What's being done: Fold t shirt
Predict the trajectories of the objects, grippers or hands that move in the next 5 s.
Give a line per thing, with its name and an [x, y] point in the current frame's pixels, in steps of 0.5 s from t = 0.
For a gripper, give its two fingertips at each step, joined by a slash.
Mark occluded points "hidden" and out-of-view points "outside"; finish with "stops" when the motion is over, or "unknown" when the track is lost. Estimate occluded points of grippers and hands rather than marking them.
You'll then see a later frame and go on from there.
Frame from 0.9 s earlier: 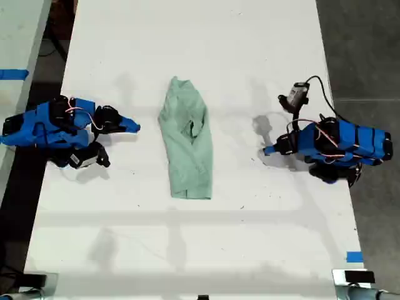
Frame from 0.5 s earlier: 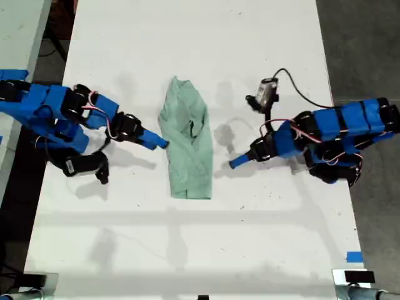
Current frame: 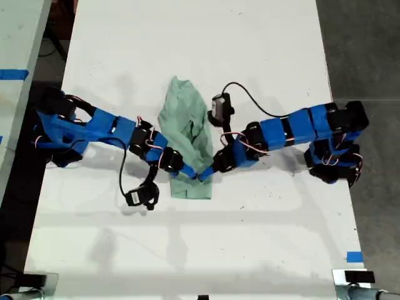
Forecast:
light green t-shirt: [188, 139] [188, 139] [186, 140] [186, 140] [185, 143] [179, 148] [176, 134] [172, 132] stops
robot's left gripper: [188, 176]/[199, 178] [178, 182]/[188, 184] [183, 186]/[183, 186] [183, 186]/[183, 186] [183, 186]/[183, 186] [177, 185]/[177, 185] [170, 131]/[170, 131] [152, 121]/[164, 121] [129, 94]/[136, 92] [140, 140]/[140, 140] [138, 149]/[141, 146]
robot's right gripper: [219, 167]/[203, 172] [216, 174]/[200, 180] [215, 181]/[213, 182] [211, 186]/[197, 193] [207, 190]/[204, 191] [201, 171]/[199, 171] [194, 118]/[193, 119] [199, 110]/[185, 115] [231, 103]/[213, 106] [267, 149]/[266, 150] [268, 161]/[265, 164]

